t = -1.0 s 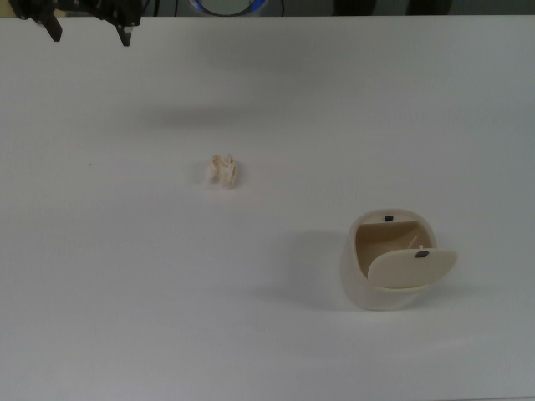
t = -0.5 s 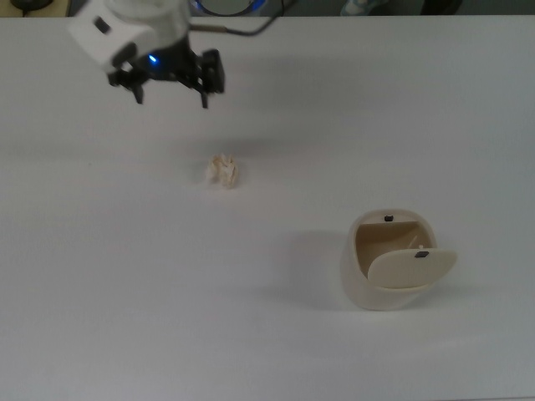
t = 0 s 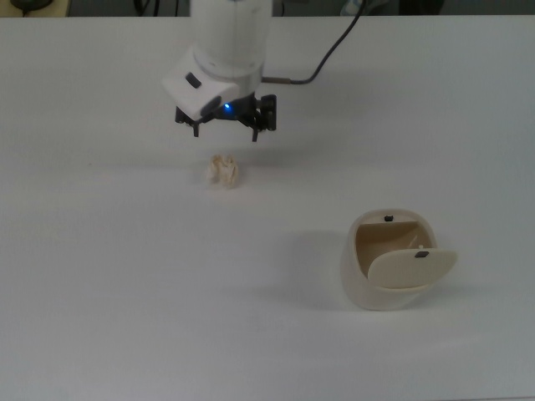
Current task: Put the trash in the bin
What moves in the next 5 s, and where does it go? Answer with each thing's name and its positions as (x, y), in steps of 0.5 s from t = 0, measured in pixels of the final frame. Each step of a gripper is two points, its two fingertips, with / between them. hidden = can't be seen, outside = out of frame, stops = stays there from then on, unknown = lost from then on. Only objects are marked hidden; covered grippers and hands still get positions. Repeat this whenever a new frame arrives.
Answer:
crumpled white paper: (223, 170) (223, 170) (223, 170) (225, 174) (217, 172) (270, 165) (346, 184) (392, 212) (383, 247) (380, 252) (380, 251)
gripper: (198, 132)/(251, 136) (212, 164)/(259, 172) (211, 167)/(256, 174) (217, 171)/(240, 175) (217, 171)/(228, 174) (268, 160)/(276, 162) (370, 177)/(379, 179) (388, 218)/(412, 226) (379, 212)/(431, 231) (352, 128)/(413, 141) (244, 80)/(303, 84)

